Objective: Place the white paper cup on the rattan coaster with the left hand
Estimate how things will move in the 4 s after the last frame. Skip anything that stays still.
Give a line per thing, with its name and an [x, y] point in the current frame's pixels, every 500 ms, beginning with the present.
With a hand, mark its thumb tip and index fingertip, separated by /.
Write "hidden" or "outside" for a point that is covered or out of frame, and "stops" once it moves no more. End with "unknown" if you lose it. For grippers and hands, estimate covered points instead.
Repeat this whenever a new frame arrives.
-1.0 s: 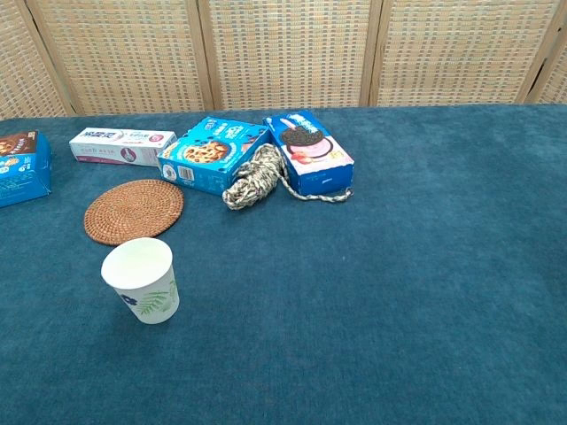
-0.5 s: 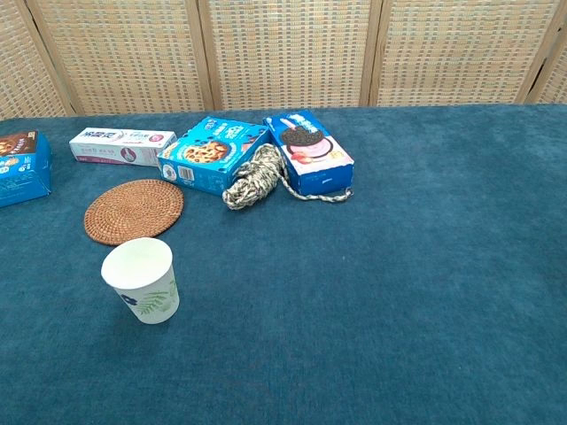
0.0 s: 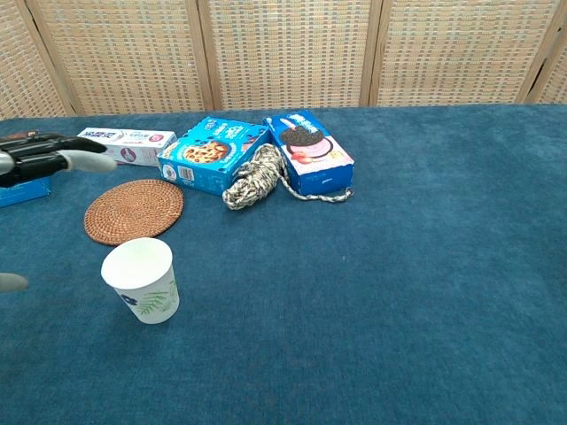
white paper cup: [144, 280] [144, 280] [139, 276] [120, 232] [93, 171] [128, 171] [134, 181] stops
left robot hand: [27, 283]/[115, 166] [98, 294]/[188, 199] [128, 295]/[185, 240] [112, 249]/[157, 199] [89, 181]/[117, 139] [125, 178]/[147, 140] [128, 189]/[157, 154] [102, 183]/[145, 113] [37, 161]/[82, 79]

